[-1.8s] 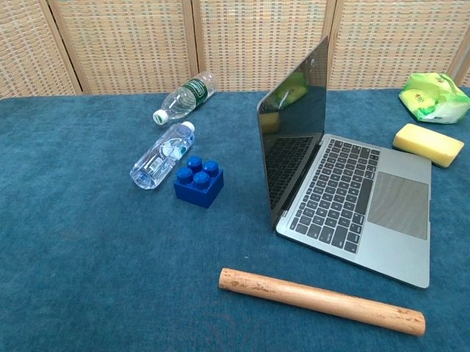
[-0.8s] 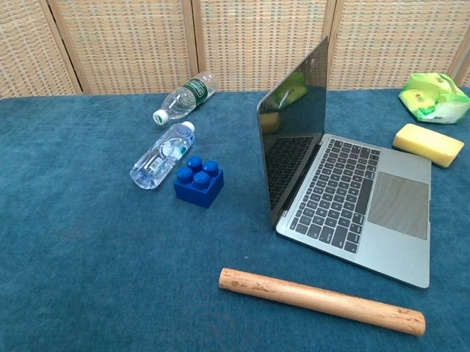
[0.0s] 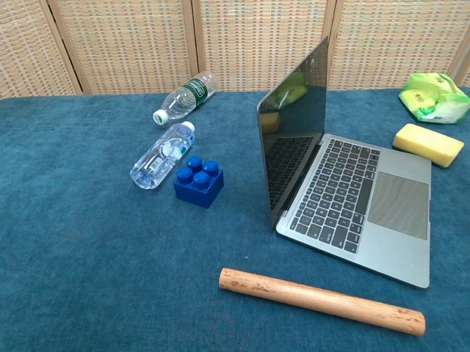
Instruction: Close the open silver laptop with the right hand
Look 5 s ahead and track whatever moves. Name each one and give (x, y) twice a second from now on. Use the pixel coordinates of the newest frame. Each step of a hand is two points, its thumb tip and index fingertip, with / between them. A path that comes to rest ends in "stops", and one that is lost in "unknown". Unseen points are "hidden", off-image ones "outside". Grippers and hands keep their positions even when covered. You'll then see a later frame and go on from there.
five-fingered robot hand: outside outside outside outside (342, 7)/(304, 23) (322, 37)/(289, 52) (301, 49)/(270, 64) (290, 61)/(263, 75) (299, 70)/(275, 83) (313, 69)/(292, 83) (334, 63)/(316, 79)

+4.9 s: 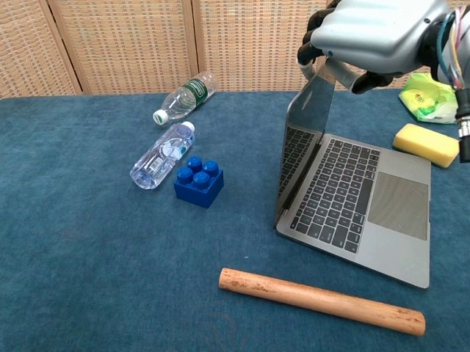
silver laptop: (344, 178) (349, 179) (354, 180) (357, 181) (361, 183) (364, 187) (366, 191) (369, 197) (369, 201) (367, 202) (366, 204)
five-fingered robot hand: (329, 62)/(311, 78) (348, 65)/(331, 81) (367, 61)/(350, 80) (377, 63)/(362, 83) (397, 70)/(382, 88) (413, 82)/(398, 99) (426, 96)/(410, 112) (434, 121)/(419, 135) (435, 144)/(420, 156) (430, 158)/(416, 170) (428, 167)/(415, 179)

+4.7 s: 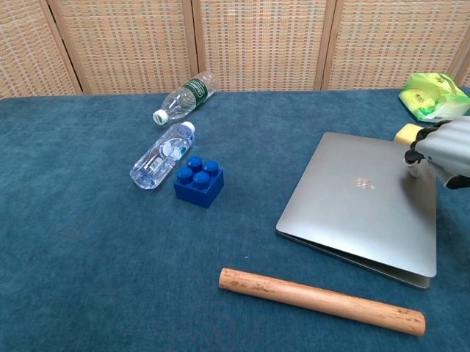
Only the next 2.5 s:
five-fingered robot hand: (429, 163)/(415, 175) (428, 171)/(414, 183) (435, 157)/(419, 170) (447, 134)/(425, 141) outside outside

